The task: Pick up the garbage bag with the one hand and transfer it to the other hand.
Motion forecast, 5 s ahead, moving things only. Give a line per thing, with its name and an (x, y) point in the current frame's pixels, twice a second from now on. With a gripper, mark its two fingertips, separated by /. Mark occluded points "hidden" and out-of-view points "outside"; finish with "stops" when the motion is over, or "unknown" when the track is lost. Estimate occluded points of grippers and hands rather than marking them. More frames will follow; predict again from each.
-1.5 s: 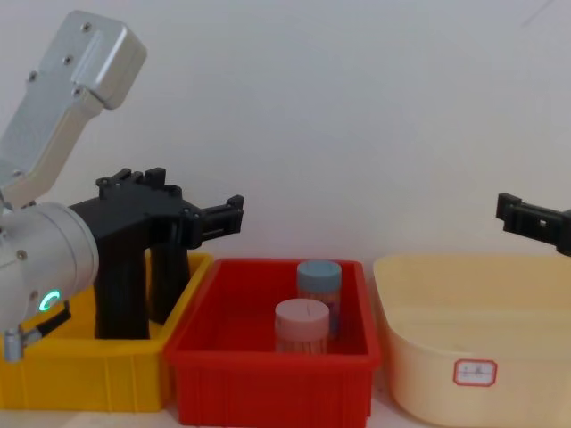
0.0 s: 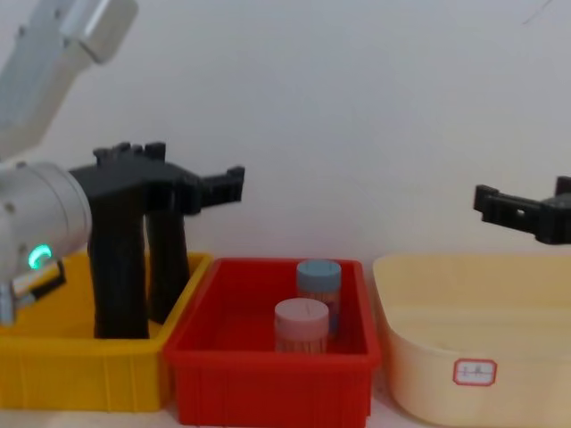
left gripper: (237, 184)/(156, 153) (175, 173)/(113, 153) (114, 162)/(70, 152) (52, 151)/(27, 152) (89, 183)/(42, 176) (131, 218)/(77, 203) (164, 247)/(102, 229) (176, 258)/(111, 236) (177, 260)/(115, 239) (175, 262)/(119, 241) (170, 261)/(126, 244)
right gripper: (479, 199)/(562, 188) (402, 204)/(472, 194) (326, 210)/(381, 200) (249, 215)/(291, 206) (238, 227)/(278, 219) (231, 231)/(271, 224) (238, 245)/(277, 237) (245, 264)/(285, 255) (255, 291)/(296, 281) (261, 308)/(299, 297) (267, 316)/(299, 306)

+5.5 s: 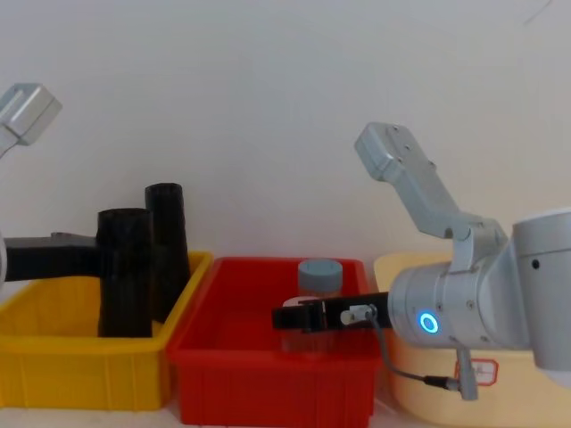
black garbage bag roll: (125, 292) (130, 249) (164, 150) (256, 51) (330, 69) (400, 117) (440, 146) (455, 156) (477, 172) (473, 177) (465, 178)
pink-lidded toothpick jar: (308, 342) (306, 323) (323, 247) (398, 150) hidden hidden hidden hidden hidden hidden hidden
left gripper: (163, 259)/(135, 247) (167, 212)/(139, 202) (197, 112)/(169, 105) (286, 19)/(263, 18) (360, 32)/(337, 32) (429, 72)/(406, 73) (467, 96)/(443, 98) (483, 106)/(458, 109) (508, 123)/(482, 124) (505, 128)/(480, 129) (496, 128)/(472, 130)
right gripper: (274, 318)/(298, 310) (273, 297)/(298, 290) (289, 215)/(314, 212) (362, 120)/(387, 119) outside outside (566, 241)/(569, 234) (554, 244)/(569, 237) (505, 220)/(528, 214) (468, 217)/(493, 210) (438, 219)/(464, 212)

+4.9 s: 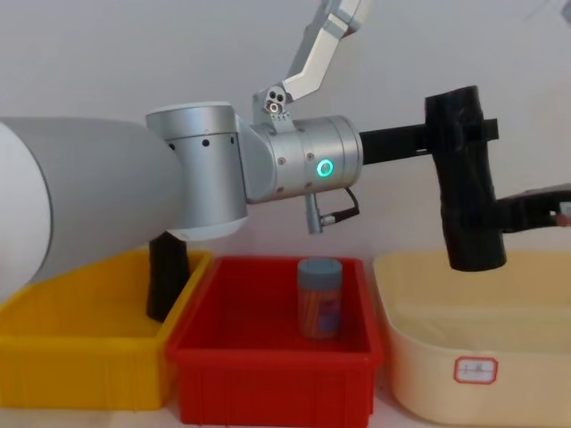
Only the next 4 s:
black garbage bag roll: (465, 179) (464, 175) (457, 174) (454, 173) (458, 172) (494, 169) (566, 173) (557, 274) (553, 272)
left gripper: (496, 129)/(472, 131) (496, 124)/(472, 127) (497, 121)/(473, 124) (498, 120)/(474, 122) (505, 117)/(468, 123) (517, 116)/(458, 124) stops
right gripper: (443, 220)/(468, 213) (417, 214)/(447, 207) (409, 210)/(435, 204) (409, 207)/(430, 203) (413, 205)/(432, 202) (454, 193)/(471, 191) (530, 167)/(547, 167) (545, 158)/(569, 158) (552, 155)/(569, 156)

